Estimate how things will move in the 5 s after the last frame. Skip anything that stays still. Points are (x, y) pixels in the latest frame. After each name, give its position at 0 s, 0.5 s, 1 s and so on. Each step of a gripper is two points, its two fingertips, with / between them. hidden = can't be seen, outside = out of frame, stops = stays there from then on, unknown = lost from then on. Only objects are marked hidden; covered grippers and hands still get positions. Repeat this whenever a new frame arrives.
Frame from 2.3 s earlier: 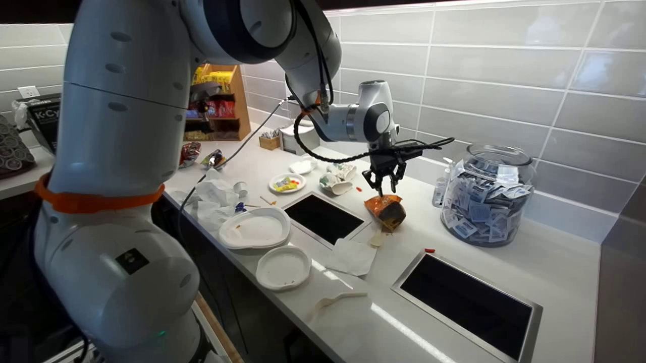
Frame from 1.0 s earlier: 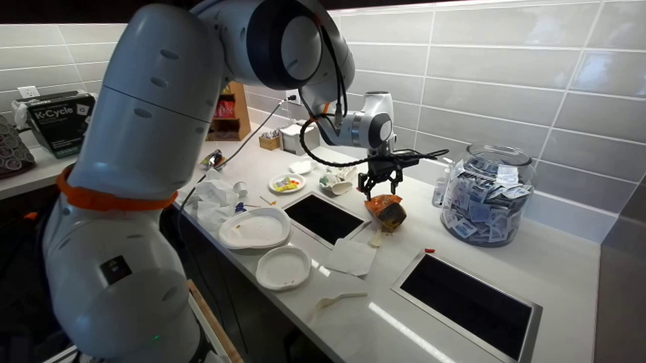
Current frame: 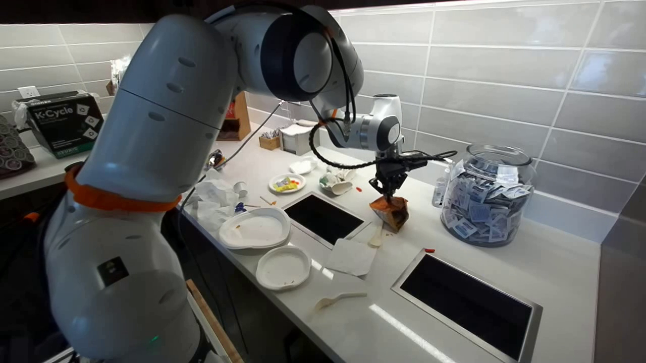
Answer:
orange chip bag: (391, 212) (393, 202) (367, 170) (343, 154) (322, 142) (317, 141) (314, 132) (313, 130) (311, 122) (306, 105) (307, 115)
gripper: (390, 200)/(388, 201) (393, 190)/(393, 190) (369, 161)/(369, 161) (343, 135)/(343, 135) (326, 132)/(326, 132) (321, 134)/(321, 134) (319, 123)/(319, 123) (318, 125)/(317, 125) (315, 116)/(315, 116) (309, 99)/(309, 99) (309, 107)/(309, 107)

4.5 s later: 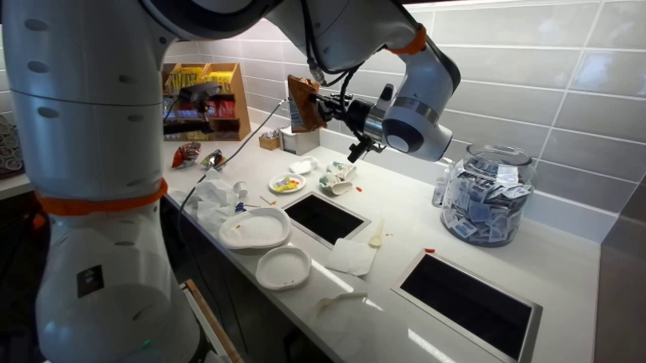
orange chip bag: (306, 105) (307, 114) (310, 127) (317, 138) (320, 141) (318, 141) (316, 141) stops
gripper: (310, 99)/(310, 99) (309, 108)/(309, 108) (312, 115)/(312, 115) (315, 123)/(315, 123) (324, 140)/(324, 140) (320, 135)/(320, 135) (318, 133)/(317, 133) (322, 131)/(321, 131) (322, 127)/(322, 127) (318, 127)/(317, 127) (316, 128)/(316, 128)

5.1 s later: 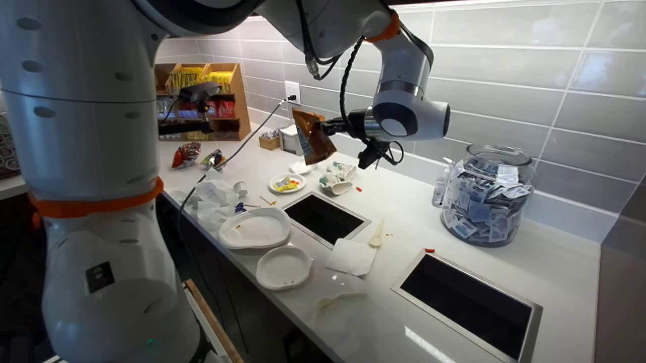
orange chip bag: (313, 138) (320, 141) (320, 151) (321, 162) (321, 173) (314, 171) (319, 169) hidden hidden hidden hidden
gripper: (316, 128)/(316, 128) (322, 130)/(322, 130) (330, 132)/(330, 132) (329, 146)/(329, 146) (322, 163)/(322, 163) (315, 161)/(315, 161) (319, 158)/(319, 158) (326, 157)/(312, 159) (332, 156)/(308, 159) (344, 161)/(316, 160) (357, 152)/(328, 153)

